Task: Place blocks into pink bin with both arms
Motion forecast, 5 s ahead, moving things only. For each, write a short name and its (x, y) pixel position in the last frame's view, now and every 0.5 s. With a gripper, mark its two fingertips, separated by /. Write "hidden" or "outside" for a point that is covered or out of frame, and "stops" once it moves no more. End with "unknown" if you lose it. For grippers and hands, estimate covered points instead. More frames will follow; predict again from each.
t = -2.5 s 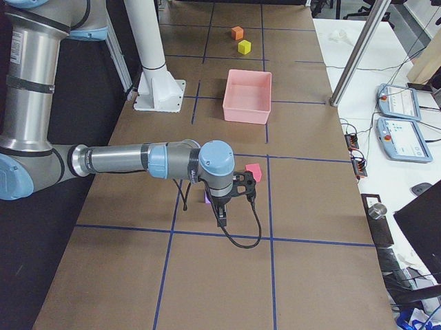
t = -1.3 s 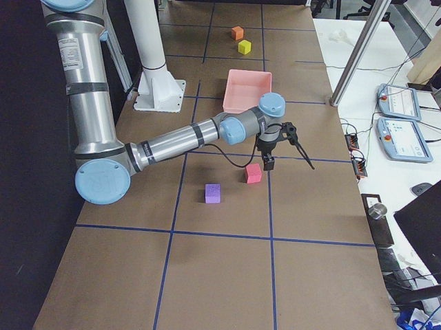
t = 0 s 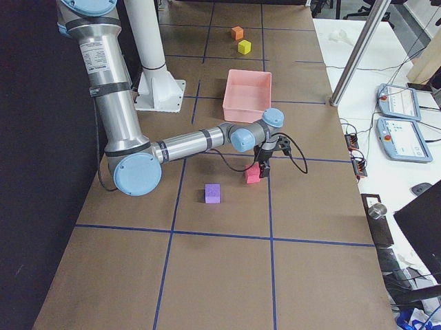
red block: (253, 173) (253, 174) (257, 150) (261, 127) (265, 103) (249, 104) (239, 104) (234, 103) hidden hidden (234, 103)
robot's left gripper: outside outside outside outside outside outside outside outside/(250, 3) (252, 20)/(245, 24) (248, 34)/(241, 39) (246, 39)/(238, 44)
robot's right gripper: (256, 161)/(261, 177) (249, 167)/(254, 181) (250, 164)/(254, 174) (263, 134)/(264, 144) (264, 100)/(263, 109) (257, 82)/(254, 90) (259, 79)/(256, 91) (270, 97)/(271, 111) (272, 133)/(280, 150) (264, 165)/(274, 184) (260, 171)/(271, 191)

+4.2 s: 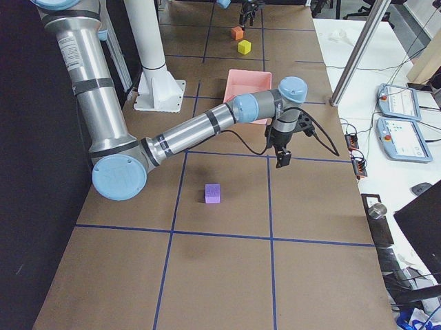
yellow block: (244, 47) (244, 47) (244, 47) (244, 47) (246, 47) (253, 45) (253, 55) (249, 72) (245, 89) stops
robot's left gripper: (251, 26)/(244, 31) (247, 37)/(239, 42) (246, 40)/(239, 45) (247, 45)/(240, 50) (245, 47)/(241, 50) (252, 44)/(249, 47) (256, 47)/(254, 51) (244, 62)/(242, 69) (243, 63)/(241, 71) stops
robot's right gripper: (269, 148)/(278, 166) (261, 169)/(272, 189) (260, 171)/(271, 191) (259, 172)/(270, 192) (258, 172)/(269, 192) (255, 174)/(266, 195) (248, 180)/(258, 201) (245, 177)/(253, 198) (232, 174)/(235, 196) (222, 170)/(223, 190) (215, 179)/(217, 197)

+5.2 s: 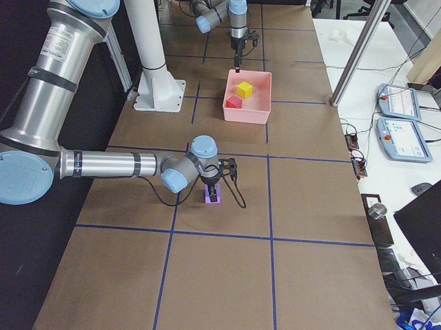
purple block: (212, 193) (212, 194) (212, 194) (220, 178) (233, 152) (245, 126) (246, 118) (247, 110) (243, 110) stops
robot's left gripper: (240, 66)/(238, 74) (239, 65)/(237, 73) (240, 65)/(237, 73) (240, 65)/(237, 73) (239, 64)/(236, 72) (242, 54)/(236, 61) (251, 41)/(244, 47) (251, 39)/(244, 45) (249, 36)/(242, 42) (245, 27)/(238, 34) (243, 19)/(235, 25)
robot's right gripper: (213, 181)/(215, 199) (211, 184)/(213, 202) (211, 187)/(213, 205) (211, 188)/(213, 199) (220, 167)/(223, 178) (242, 124)/(243, 134) (252, 90)/(251, 98) (258, 80)/(256, 91) (258, 80)/(255, 91) (262, 88)/(262, 101) (260, 114)/(266, 129)

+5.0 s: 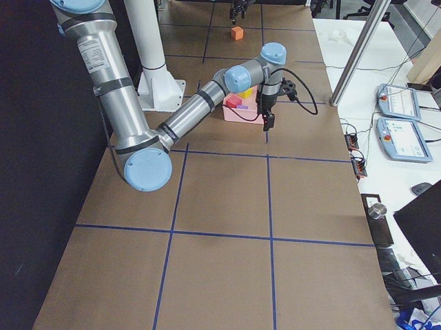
orange block: (237, 33) (237, 33) (237, 33) (237, 33) (237, 33) (237, 33) (238, 34) (243, 31) (257, 26) (257, 37) (250, 58)
robot's left gripper: (243, 19)/(235, 25) (244, 22)/(235, 27) (244, 25)/(234, 29) (243, 27)/(233, 30) (243, 28)/(233, 31) (245, 32)/(236, 35) (242, 37)/(236, 39) (247, 33)/(241, 35) (261, 27)/(257, 30) (268, 34)/(265, 38) (256, 57)/(256, 63)
robot's right gripper: (259, 116)/(266, 131) (250, 147)/(261, 165) (243, 160)/(255, 178) (243, 161)/(254, 179) (243, 161)/(254, 180) (242, 160)/(253, 179) (242, 159)/(253, 178) (242, 158)/(253, 176) (238, 163)/(248, 183) (228, 180)/(238, 201) (214, 196)/(221, 219)

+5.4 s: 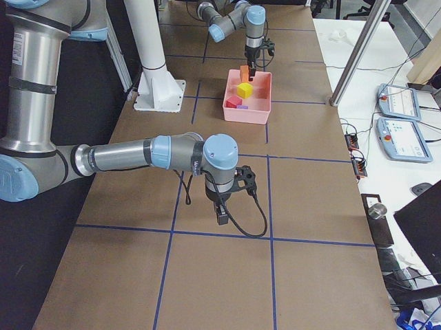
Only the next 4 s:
orange block: (245, 74) (247, 84) (249, 94) (251, 105) stops
robot's left gripper: (250, 75)/(251, 81) (245, 80)/(247, 89) (248, 71)/(248, 80) (256, 49)/(252, 57) (269, 19)/(263, 26) outside/(259, 4) outside/(244, 2) outside outside

